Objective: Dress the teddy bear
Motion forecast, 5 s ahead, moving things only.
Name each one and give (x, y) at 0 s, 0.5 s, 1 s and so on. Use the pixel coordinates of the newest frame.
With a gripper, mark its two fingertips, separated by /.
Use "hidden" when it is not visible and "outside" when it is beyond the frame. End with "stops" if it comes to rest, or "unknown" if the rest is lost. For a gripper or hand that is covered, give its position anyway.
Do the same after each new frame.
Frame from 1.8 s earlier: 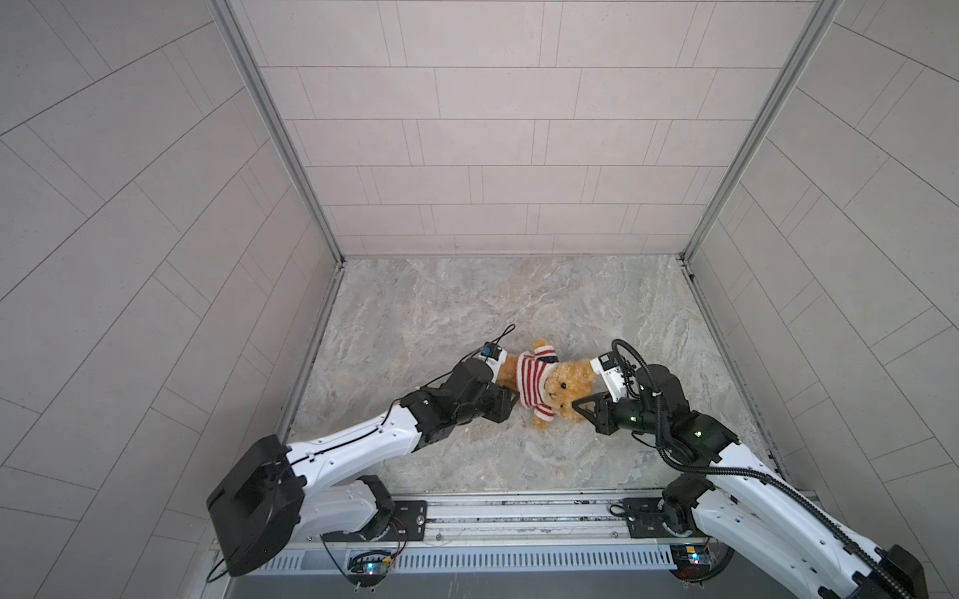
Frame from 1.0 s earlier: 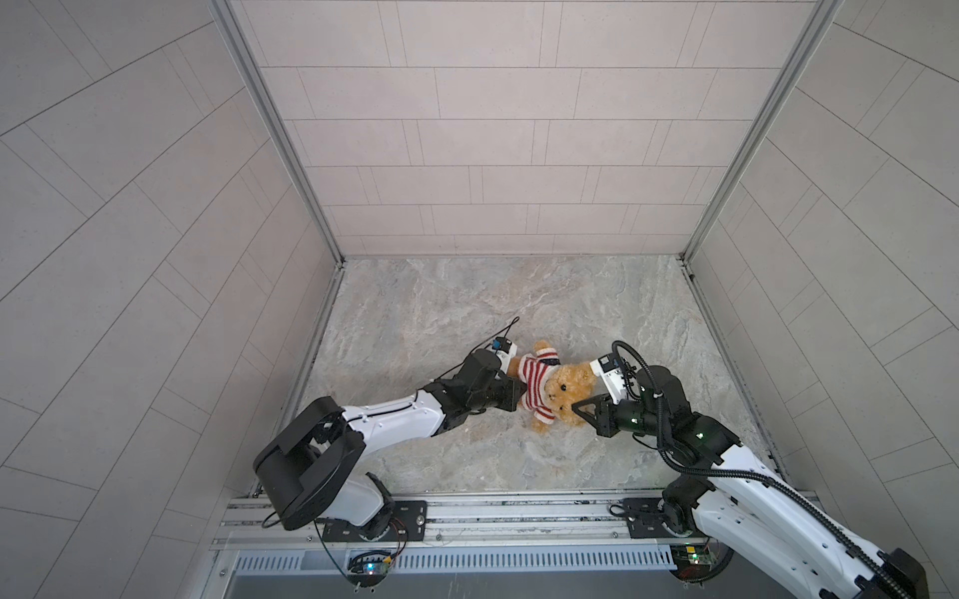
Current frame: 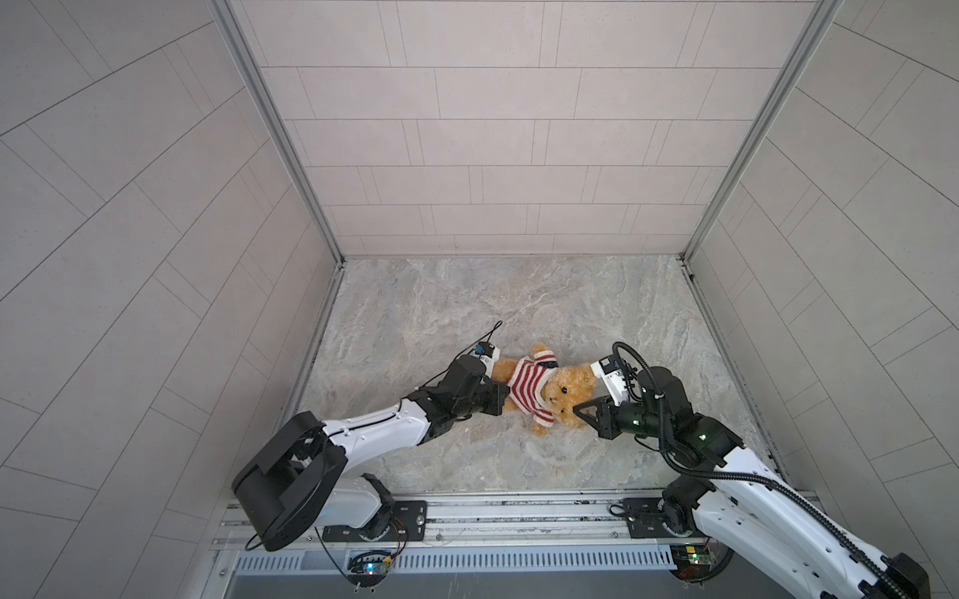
tan teddy bear: (538, 386) (538, 383) (535, 383) (532, 382) (531, 381) (531, 379) (527, 389) (522, 403) (520, 409) stops
red and white striped sweater: (532, 385) (535, 382) (530, 381) (524, 380) (524, 379) (524, 378) (520, 387) (514, 400) stops
left gripper: (511, 388)/(509, 392) (503, 386)/(503, 397) (510, 394)/(509, 404) (517, 401)/(515, 412) (512, 400)/(511, 409) (507, 399)/(507, 406) (502, 393)/(502, 401) (497, 386)/(496, 394) (493, 385)/(491, 391) stops
right gripper: (572, 406)/(572, 410) (571, 403)/(571, 407) (567, 402)/(567, 407) (563, 401)/(563, 406) (565, 400)/(565, 405) (566, 399)/(566, 404) (564, 407)/(564, 412) (562, 417)/(562, 422) stops

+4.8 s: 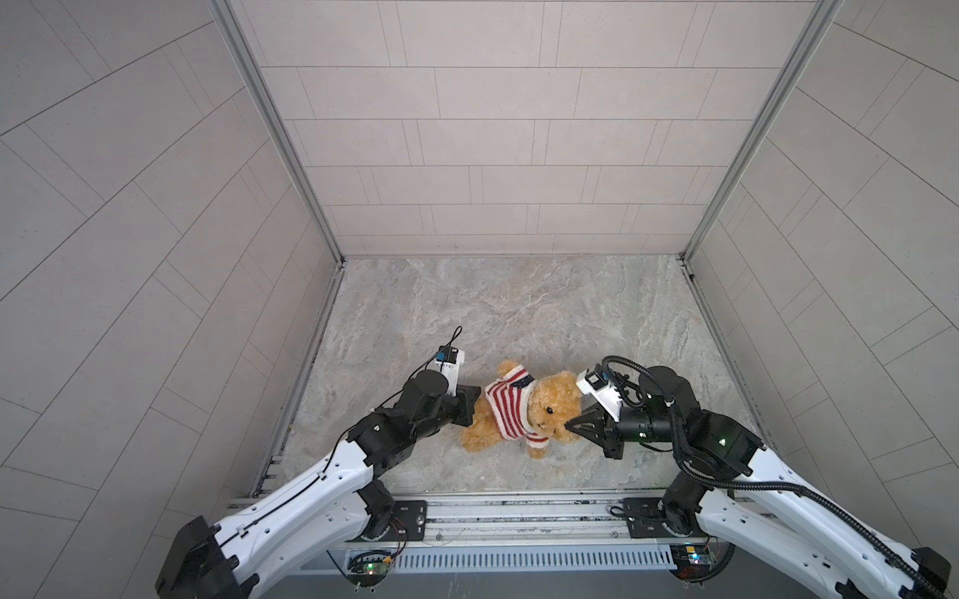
tan teddy bear: (523, 410) (517, 411) (511, 412) (506, 413) (505, 412) (503, 408) (500, 399) (505, 383) (513, 370) (515, 368) (513, 381)
red and white striped sweater: (512, 406) (510, 409) (506, 412) (502, 412) (501, 409) (499, 405) (494, 392) (495, 376) (500, 364) (501, 361) (504, 379)
left gripper: (482, 386)/(481, 392) (497, 382)/(494, 391) (510, 378)/(506, 388) (513, 374)/(509, 382) (504, 370)/(502, 376) (501, 368)/(500, 374) (497, 367)/(495, 373) (497, 353)/(495, 359) (499, 338)/(498, 344) (500, 334)/(498, 340) (495, 347)/(494, 353)
right gripper: (565, 422)/(565, 427) (560, 422)/(560, 427) (555, 423)/(555, 427) (551, 424)/(551, 428) (551, 423)/(551, 428) (553, 418)/(552, 425) (570, 402)/(561, 417) (575, 403)/(563, 425) (568, 396)/(555, 418) (554, 390)/(542, 402) (546, 387)/(539, 392)

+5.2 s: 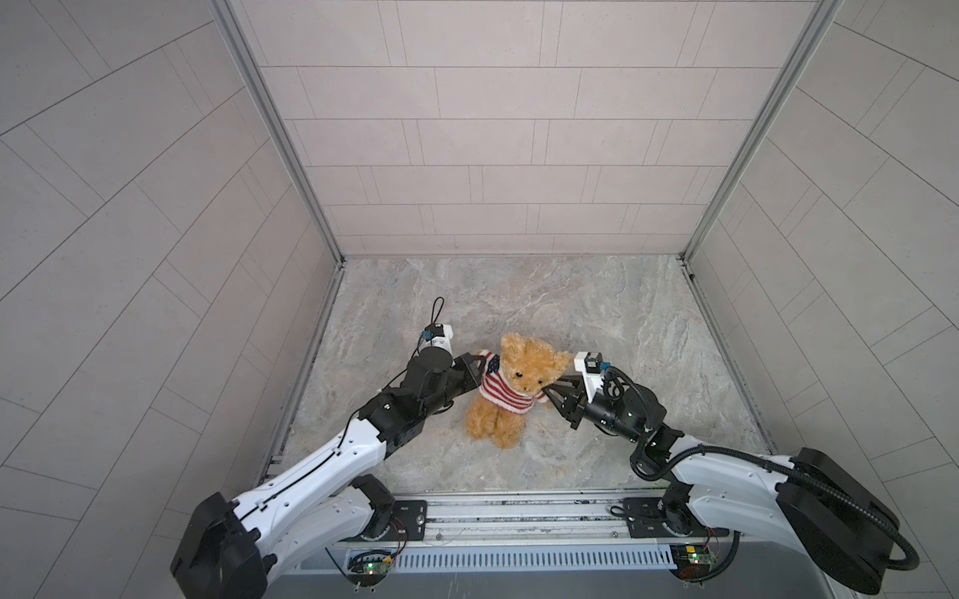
left gripper: (493, 355)/(491, 361) (494, 367)/(493, 373) (485, 367)/(485, 375) (478, 370)/(478, 378) (477, 373)/(477, 383) (470, 370)/(460, 391) (423, 361)/(380, 378) (410, 356)/(362, 370) (406, 352)/(359, 363) (401, 348)/(356, 356) (399, 339)/(356, 348)
right gripper: (545, 385)/(541, 389) (542, 385)/(538, 389) (548, 386)/(538, 396) (557, 394)/(540, 408) (574, 383)/(553, 397) (615, 373)/(584, 383) (663, 359)/(629, 360) (671, 354)/(638, 353) (669, 350)/(637, 350) (667, 347)/(636, 347) (666, 342)/(632, 341)

